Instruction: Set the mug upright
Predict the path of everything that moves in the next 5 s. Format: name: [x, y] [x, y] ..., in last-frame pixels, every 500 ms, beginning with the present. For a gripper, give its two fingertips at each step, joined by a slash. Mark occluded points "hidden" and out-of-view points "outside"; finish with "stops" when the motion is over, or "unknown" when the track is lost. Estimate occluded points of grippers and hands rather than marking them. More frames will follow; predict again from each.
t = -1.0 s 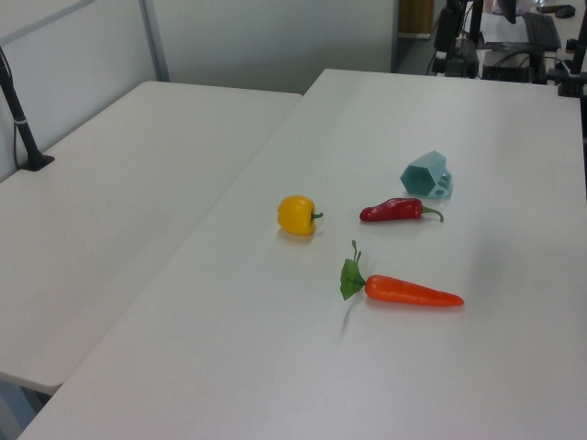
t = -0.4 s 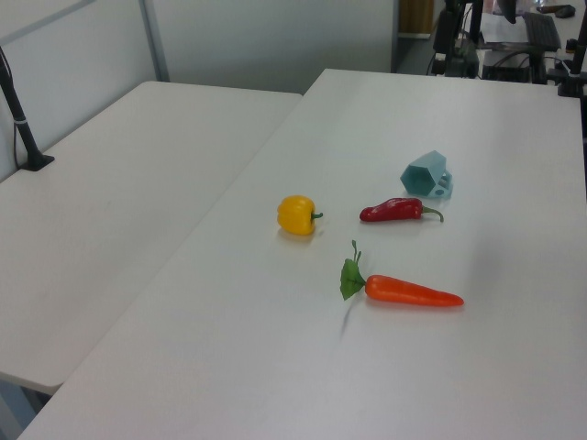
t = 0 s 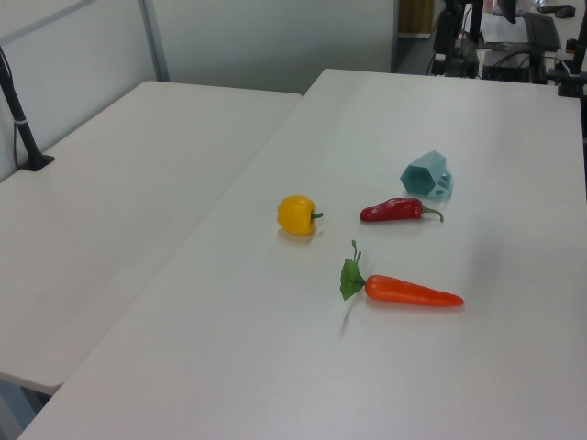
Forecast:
light teal hexagonal mug: [427, 175] [427, 175] [427, 175] [427, 175] [427, 175] [427, 175] [427, 175] [430, 172] [433, 166] [435, 159] [439, 154]
gripper: [444, 62]/[436, 74] [443, 66]/[435, 80] [434, 76]/[428, 99] [412, 94]/[401, 123] [411, 132]/[401, 164] [426, 148]/[419, 182] [427, 149]/[420, 182] [432, 150]/[427, 182] [433, 149]/[431, 161] [438, 147]/[437, 152] [443, 147]/[443, 151]

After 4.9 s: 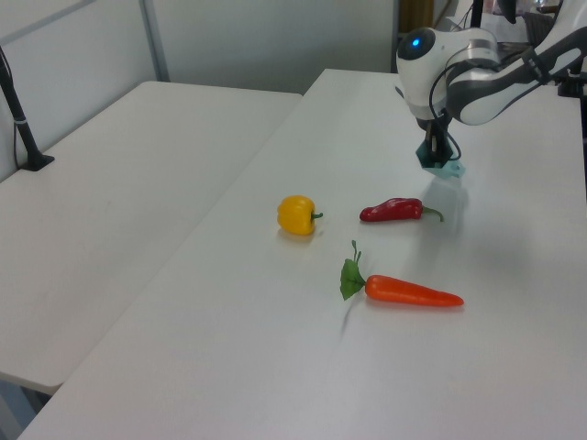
light teal hexagonal mug: [439, 157] [437, 141] [423, 167] [426, 190] [415, 212] [412, 219] stops
gripper: [443, 149]/[443, 153] [440, 134]/[440, 138] [419, 163]/[419, 166] [415, 191]/[417, 192] [405, 215]/[407, 217] [395, 219]/[397, 221] [391, 208]/[404, 221] [409, 135]/[415, 146] [462, 52]/[455, 58] [453, 43]/[442, 52] unknown

